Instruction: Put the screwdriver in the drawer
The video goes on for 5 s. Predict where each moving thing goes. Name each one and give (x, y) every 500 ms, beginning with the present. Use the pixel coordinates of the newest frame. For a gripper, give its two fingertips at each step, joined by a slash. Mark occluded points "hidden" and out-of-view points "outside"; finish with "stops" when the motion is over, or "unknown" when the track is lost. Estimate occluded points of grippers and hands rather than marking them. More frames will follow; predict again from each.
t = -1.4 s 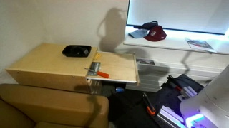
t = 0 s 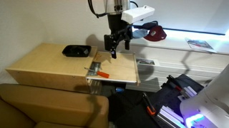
orange-handled screwdriver: (98, 73) (98, 73) (98, 73) (98, 73) (98, 73) (99, 72) (104, 70) (110, 68) (120, 61) (127, 57) (128, 60)
gripper: (126, 49)/(115, 57) (116, 57)/(104, 66) (112, 69)/(101, 76) (110, 68)/(99, 75) (106, 72)/(96, 78) (106, 74)/(98, 78) (103, 76)/(99, 78) (109, 72)/(105, 73) (124, 56)/(120, 56) (129, 63)/(126, 61) (131, 65)/(128, 64)

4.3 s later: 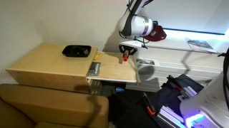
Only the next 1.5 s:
orange-handled screwdriver: (126, 56) (127, 59) (128, 62) (129, 64)
gripper: (127, 58)/(124, 57) (132, 65)/(128, 64) (131, 65)/(128, 64) (133, 68)/(125, 65)

